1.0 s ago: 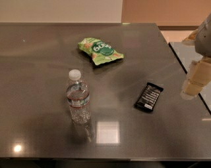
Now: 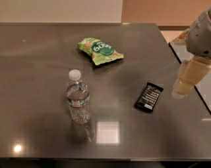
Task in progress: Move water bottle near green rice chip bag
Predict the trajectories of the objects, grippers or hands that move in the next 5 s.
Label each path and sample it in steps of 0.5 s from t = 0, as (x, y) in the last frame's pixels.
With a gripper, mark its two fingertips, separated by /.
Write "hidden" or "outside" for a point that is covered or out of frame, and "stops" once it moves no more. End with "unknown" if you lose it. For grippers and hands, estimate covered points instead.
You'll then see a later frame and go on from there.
clear plastic water bottle: (78, 98) (78, 98) (78, 98) (78, 98) (78, 98) (78, 98) (78, 98) (78, 98) (78, 97) (82, 91) (91, 75)
robot gripper: (176, 96)/(171, 42) (162, 100)/(154, 47) (147, 104)/(138, 52) (132, 109)/(123, 55) (117, 112)/(108, 58) (102, 116)/(93, 62) (92, 119)/(82, 65) (83, 117)/(76, 71) (73, 105)/(72, 82) (76, 97)/(77, 77) (85, 79)/(86, 61)

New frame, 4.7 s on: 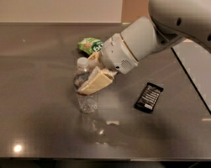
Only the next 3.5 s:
clear plastic water bottle: (85, 87) (94, 69) (101, 56) (106, 51) (112, 48) (116, 48) (118, 49) (118, 49)
robot gripper: (79, 91)/(80, 73) (87, 73)/(89, 56) (94, 59)/(97, 43) (99, 53)/(102, 39) (105, 50)/(108, 37) (110, 49)/(113, 37) (111, 50)/(115, 37) (111, 50)/(115, 38)

